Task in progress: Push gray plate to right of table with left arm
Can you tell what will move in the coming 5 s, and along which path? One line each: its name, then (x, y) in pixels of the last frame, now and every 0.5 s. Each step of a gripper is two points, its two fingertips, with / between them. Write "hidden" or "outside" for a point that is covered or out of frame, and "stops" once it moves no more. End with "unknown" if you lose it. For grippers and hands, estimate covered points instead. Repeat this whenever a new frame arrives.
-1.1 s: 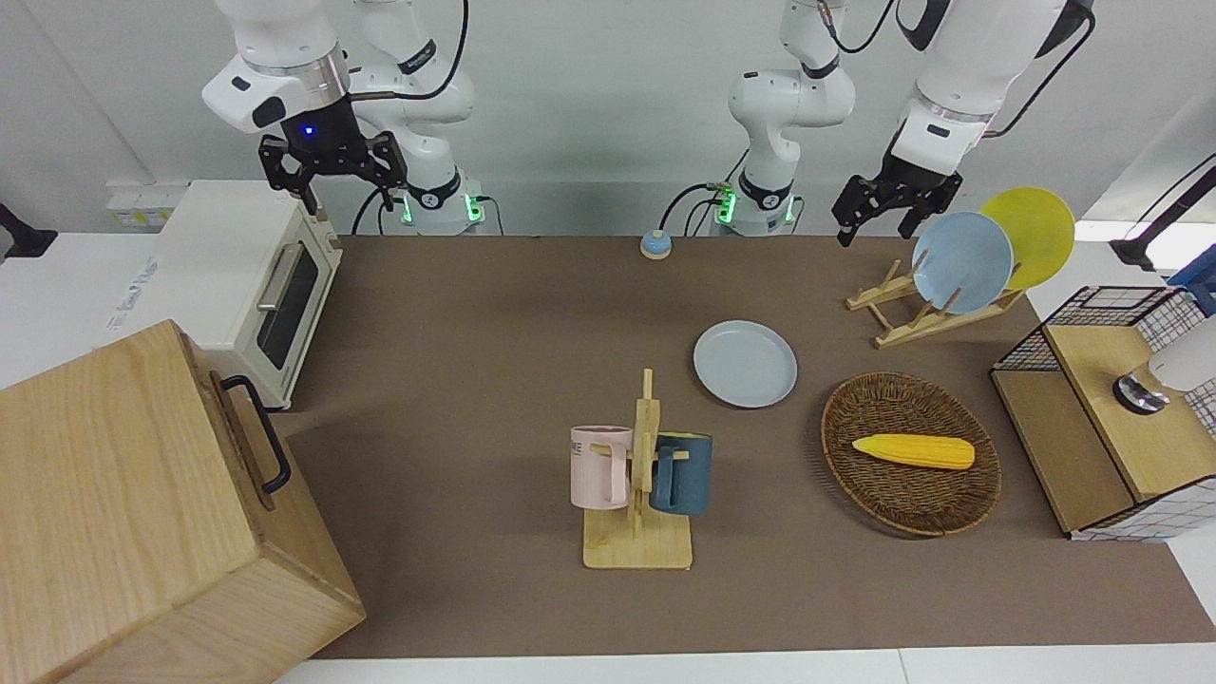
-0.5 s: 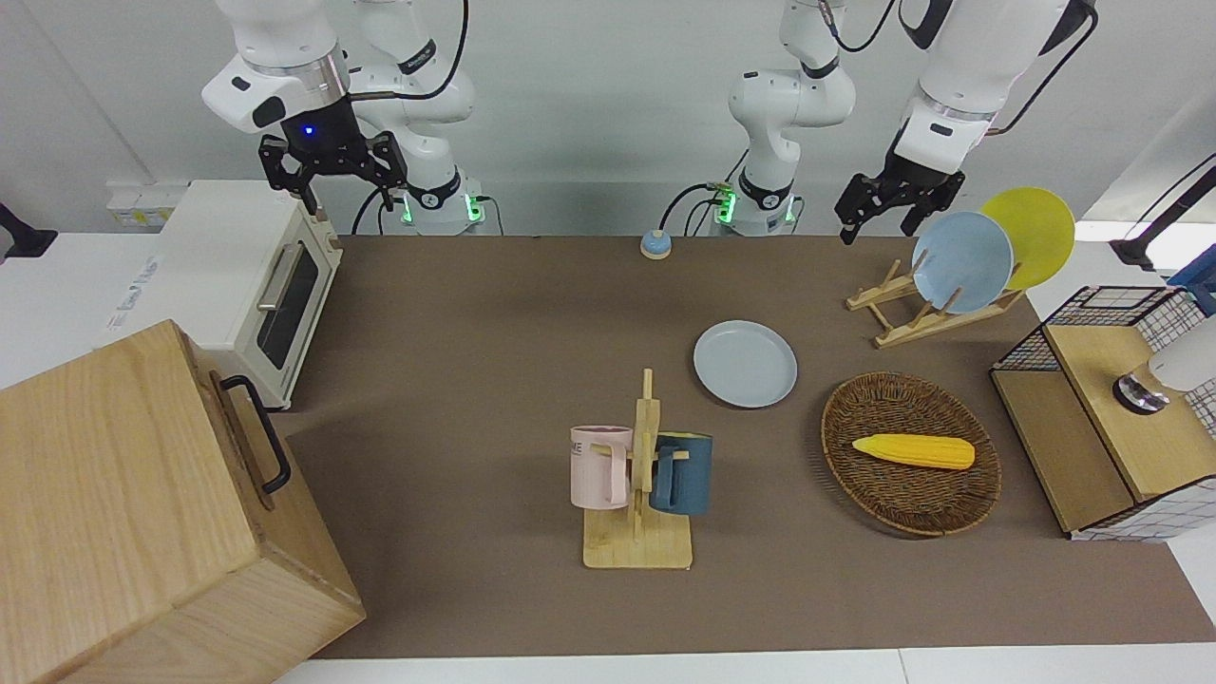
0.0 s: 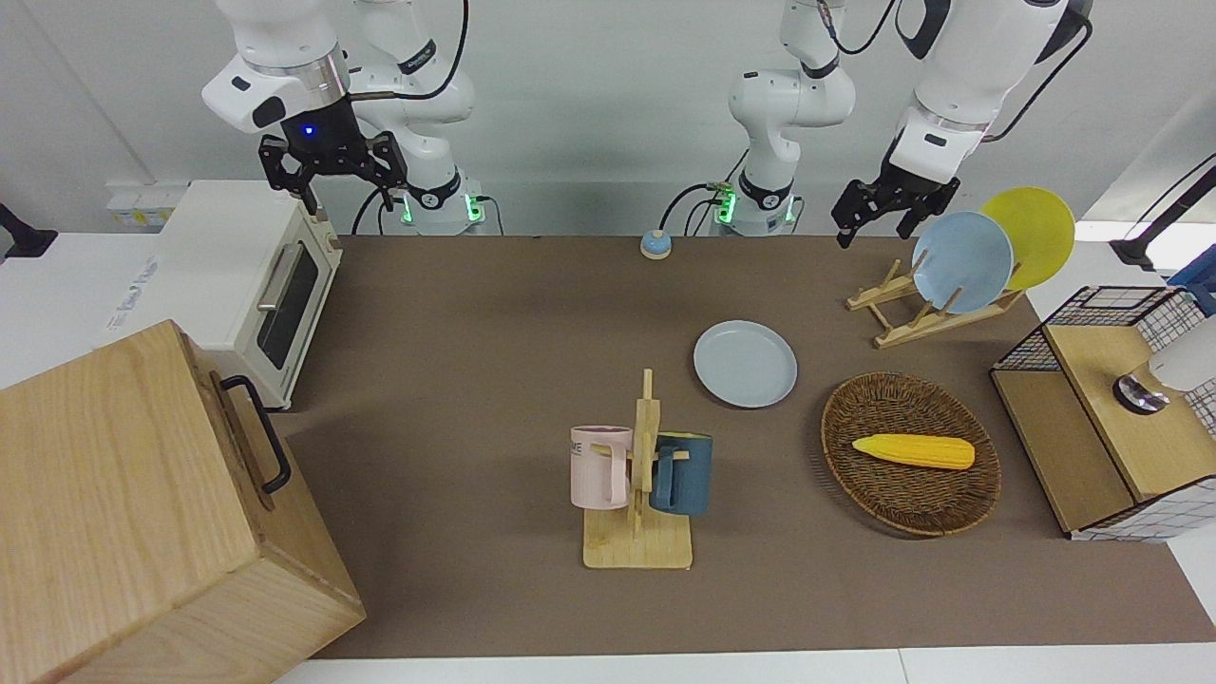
gray plate: (745, 363) (745, 363) (745, 363) (745, 363) (745, 363) (745, 363) (741, 359) (735, 354) (722, 355) (666, 351) (628, 347)
right gripper: (842, 247)/(903, 237) (832, 266)/(888, 257) (818, 289)/(870, 279) (785, 325)/(831, 317) (770, 341)/(809, 334) (763, 347)/(788, 344) (767, 348)/(778, 348) (771, 348)/(779, 348) (760, 347)/(768, 347) (704, 342)/(712, 342) (665, 336)/(673, 337)

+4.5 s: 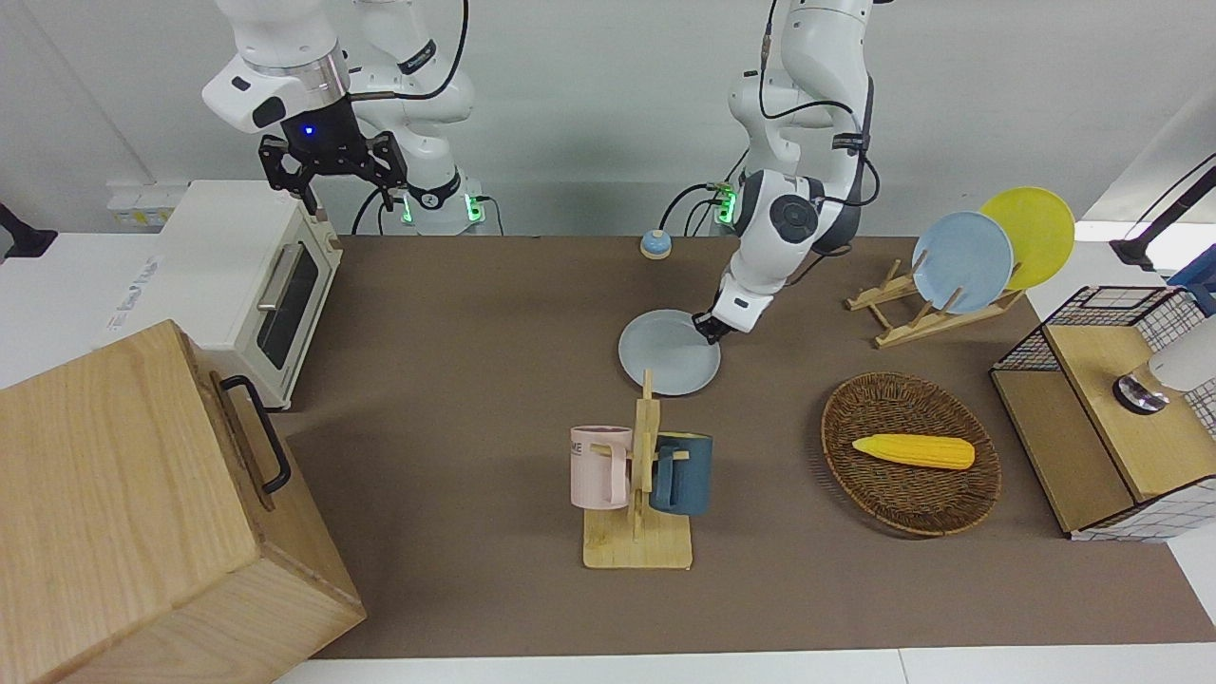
gray plate: (669, 352) (631, 348) (593, 344) (564, 338) (551, 342) (527, 342) (515, 340) stops
right gripper: (707, 342)/(714, 342) (668, 336)/(675, 337) (629, 331)/(636, 332) (600, 325)/(607, 327) (587, 325)/(595, 329) (564, 324)/(573, 326) (543, 316)/(564, 315) (561, 297)/(607, 289) (646, 299)/(696, 291) (717, 294)/(769, 286) (760, 286)/(814, 277)

